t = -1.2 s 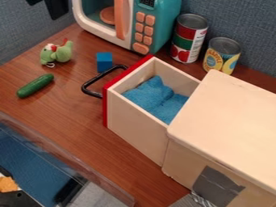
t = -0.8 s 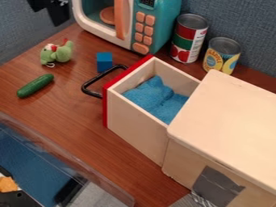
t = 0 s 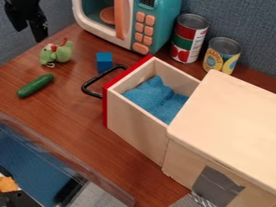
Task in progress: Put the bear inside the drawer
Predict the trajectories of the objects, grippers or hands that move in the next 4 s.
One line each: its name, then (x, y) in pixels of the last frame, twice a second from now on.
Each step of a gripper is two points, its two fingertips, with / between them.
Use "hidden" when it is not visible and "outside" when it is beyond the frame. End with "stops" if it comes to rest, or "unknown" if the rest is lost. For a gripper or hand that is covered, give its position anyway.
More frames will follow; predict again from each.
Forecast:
green plush bear: (56, 53) (57, 53) (57, 51) (57, 45) (58, 36) (68, 21) (103, 50) (148, 63) (173, 82)
black robot gripper: (19, 30)/(39, 41) (28, 42)/(48, 51) (31, 45)/(50, 55) (36, 43)/(50, 52) (41, 39)/(49, 43) (49, 24)/(55, 29) (87, 50)/(91, 54) (131, 61)/(134, 67) (156, 78)/(158, 84)

